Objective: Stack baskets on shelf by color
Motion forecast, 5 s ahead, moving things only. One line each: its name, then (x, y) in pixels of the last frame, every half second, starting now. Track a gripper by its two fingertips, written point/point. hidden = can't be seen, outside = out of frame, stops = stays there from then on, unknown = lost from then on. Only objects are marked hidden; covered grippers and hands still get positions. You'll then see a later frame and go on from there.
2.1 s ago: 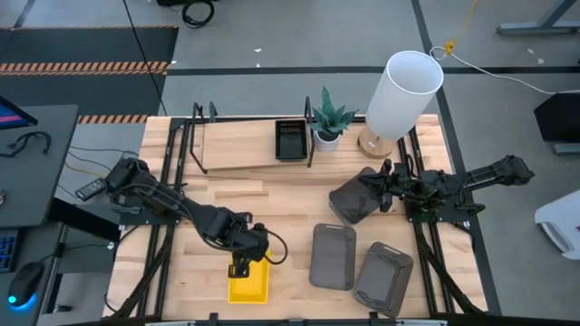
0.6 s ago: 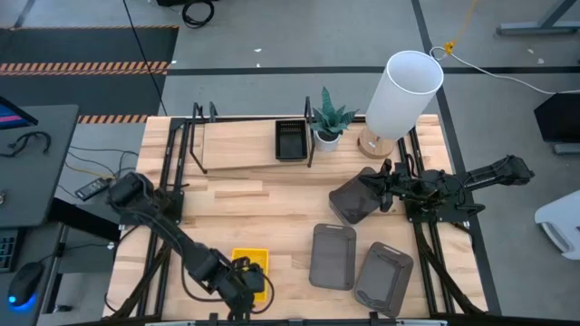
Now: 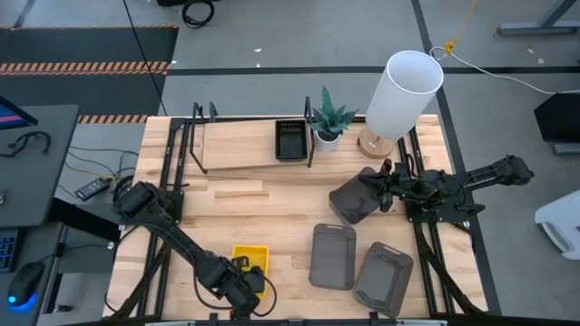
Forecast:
yellow basket: (249, 272) (246, 263) (250, 231) (251, 201) (253, 179) (255, 163) (257, 148) (259, 141) stops
left gripper: (248, 296)/(249, 292) (246, 286)/(247, 283) (250, 254)/(251, 250) (251, 223)/(252, 220) (253, 201)/(254, 198) (255, 185)/(255, 181) (257, 169)/(257, 165) (259, 164)/(258, 157) (262, 169)/(260, 155) (279, 189)/(277, 173) (301, 222)/(301, 207)

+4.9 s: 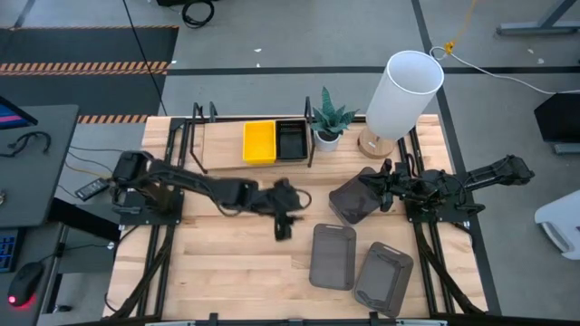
gray translucent basket: (333, 256) (333, 256) (331, 253) (329, 250) (311, 242) (289, 234) (252, 218) (245, 219) stops
left gripper: (297, 214)/(296, 198) (316, 257)/(318, 240) (319, 270)/(321, 257) (318, 274)/(319, 269) (302, 268)/(303, 265) (282, 261)/(283, 257) (248, 246)/(249, 243) (245, 252)/(245, 240) (270, 241)/(268, 225) (310, 229)/(312, 212) (336, 217)/(342, 201)

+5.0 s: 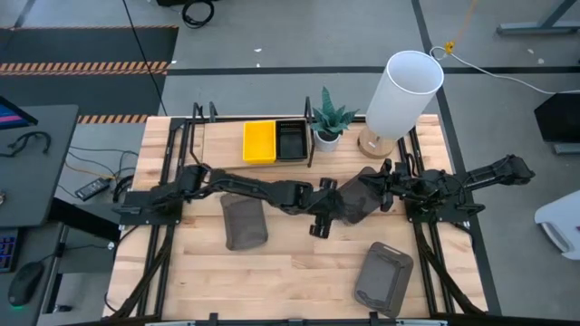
gray translucent basket: (359, 196) (349, 192) (334, 196) (311, 202) (283, 202) (256, 206) (241, 210) (243, 216) (247, 220) stops
left gripper: (336, 217)/(342, 201) (334, 212)/(337, 204) (324, 214)/(325, 211) (302, 223)/(303, 219) (277, 226)/(277, 222) (254, 233)/(253, 230) (240, 240)/(239, 236) (241, 245)/(240, 241) (252, 249)/(249, 240) (290, 261)/(290, 247) (334, 281)/(339, 265)

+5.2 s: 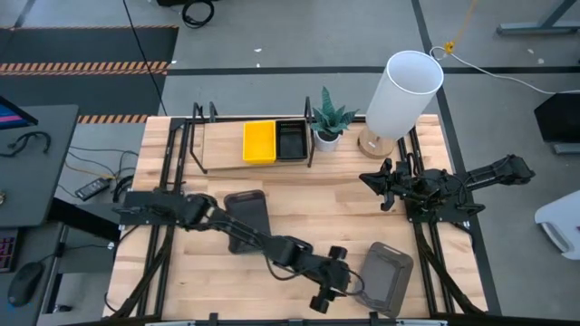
gray translucent basket: (383, 279) (383, 279) (383, 278) (366, 264) (340, 250) (315, 235) (280, 221) (248, 214) (239, 220) (241, 221) (243, 223)
left gripper: (349, 289)/(355, 273) (355, 294)/(363, 282) (358, 290)/(361, 285) (353, 284)/(355, 281) (331, 271)/(333, 268) (306, 256)/(308, 253) (275, 244)/(277, 241) (241, 240)/(243, 237) (227, 244)/(229, 241) stops

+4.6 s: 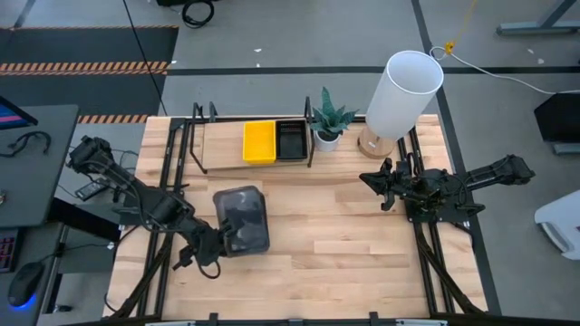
gray translucent basket: (246, 224) (245, 224) (245, 225) (245, 223) (246, 218) (247, 208) (236, 191) (225, 174) (222, 159) (221, 145) (221, 140)
gray translucent basket: (246, 223) (245, 224) (245, 225) (245, 223) (246, 217) (247, 207) (236, 190) (225, 173) (222, 158) (221, 145) (221, 139)
gray translucent basket: (241, 221) (244, 223) (245, 224) (245, 222) (246, 216) (247, 206) (236, 189) (225, 172) (222, 157) (221, 144) (221, 138)
left gripper: (226, 244)/(227, 241) (223, 247)/(230, 238) (235, 252)/(242, 238) (244, 252)/(247, 240) (246, 246)/(247, 243) (246, 236)/(247, 232) (237, 219)/(237, 216) (227, 203)/(227, 199) (224, 187)/(224, 184) (224, 174)/(224, 170) (225, 168)/(224, 163)

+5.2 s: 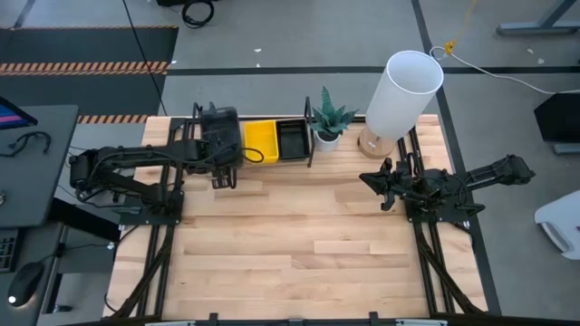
left gripper: (226, 168)/(224, 161) (229, 164)/(227, 154) (231, 161)/(229, 151) (224, 164)/(224, 162) (216, 166)/(216, 163) (218, 170)/(218, 167) (223, 178)/(223, 175) (226, 181)/(226, 179) stops

